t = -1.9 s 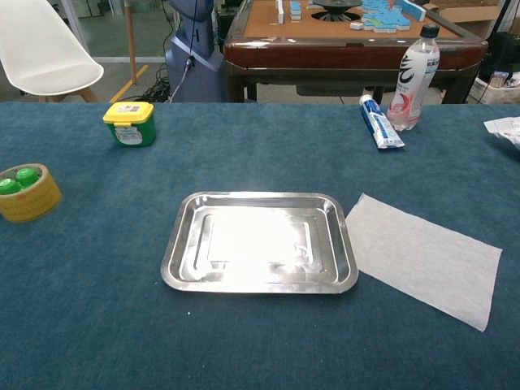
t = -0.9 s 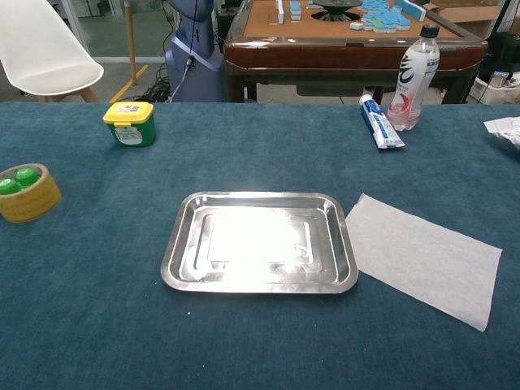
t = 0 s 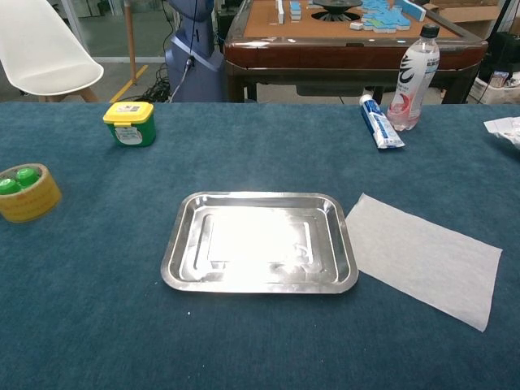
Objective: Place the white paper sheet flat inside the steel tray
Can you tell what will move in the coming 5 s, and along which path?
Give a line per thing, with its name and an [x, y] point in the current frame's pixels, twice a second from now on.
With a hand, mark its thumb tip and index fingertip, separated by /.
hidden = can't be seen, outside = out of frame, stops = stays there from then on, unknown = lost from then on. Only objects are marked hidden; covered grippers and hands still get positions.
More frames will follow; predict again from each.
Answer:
white paper sheet: [422, 256] [422, 256] [422, 256] [422, 256] [419, 254] [413, 250] [404, 239] [410, 242] [421, 239] [445, 215] [460, 188]
silver five-fingered robot hand: outside outside [513, 314]/[481, 258] [499, 317]/[468, 262] [488, 311]/[458, 257] [475, 300]/[450, 253] [465, 274]/[446, 259] [478, 252]/[466, 246] [499, 226]/[490, 223] [516, 185]/[512, 182] [515, 150]/[508, 146]

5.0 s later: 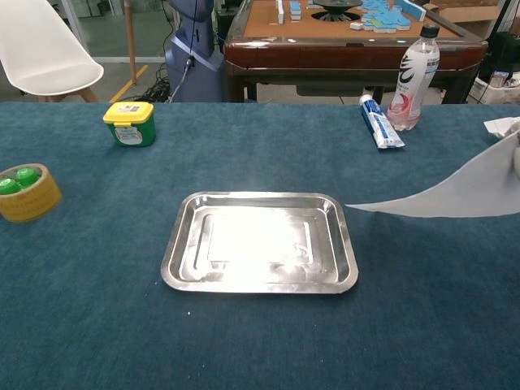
white paper sheet: [462, 188] [423, 182] [381, 181] [362, 199] [346, 207] [313, 240] [309, 253] [322, 265] [323, 264] [310, 258] [293, 255]
silver five-fingered robot hand: [518, 151]/[511, 147] [473, 131]/[464, 129] [420, 132]/[413, 129] [381, 157]/[372, 153] [363, 162]/[353, 161] [343, 174]/[331, 179] [342, 182]/[329, 186] [363, 200]/[349, 205] [367, 201]/[354, 205] [358, 199]/[345, 200] [353, 232]/[329, 202]

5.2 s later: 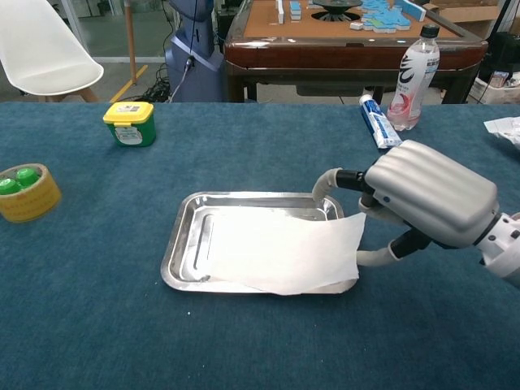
white paper sheet: [283, 253] [258, 247] [247, 245] [250, 241] [257, 242] [264, 243] [277, 247] stops
silver five-fingered robot hand: [351, 257]/[317, 201] [327, 258]/[294, 199] [316, 249]/[284, 193] [323, 236]/[291, 182] [331, 233]/[297, 176] [338, 235]/[300, 173] [355, 245]/[315, 185] [362, 246]/[321, 189] [337, 237]/[305, 204] [332, 230]/[299, 241] [326, 253]/[295, 265]

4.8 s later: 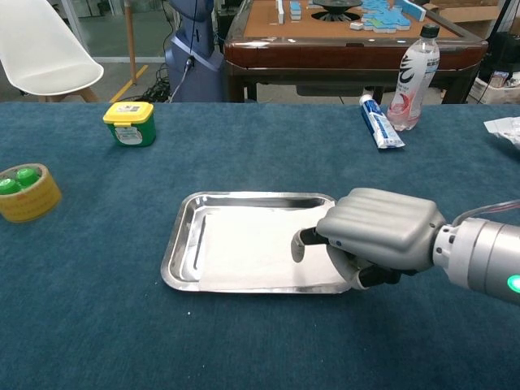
white paper sheet: [277, 248] [276, 248] [272, 244] [269, 242] [265, 241] [263, 241] [263, 241] [263, 241] [260, 241] stops
silver five-fingered robot hand: [329, 246]/[297, 259] [321, 262]/[292, 274] [316, 258]/[288, 270] [311, 258]/[284, 270] [308, 251]/[280, 262] [325, 233]/[295, 244] [338, 243]/[308, 255] [335, 256]/[306, 269] [331, 262]/[302, 274] [326, 262]/[298, 274] [324, 249]/[294, 259]

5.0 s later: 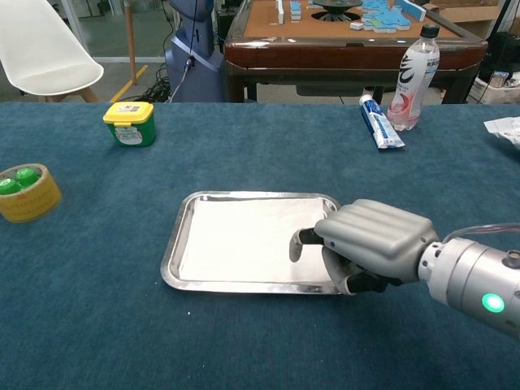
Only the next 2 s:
silver five-fingered robot hand: [324, 249]/[294, 259] [370, 243]/[340, 211] [446, 232]/[419, 175] outside outside

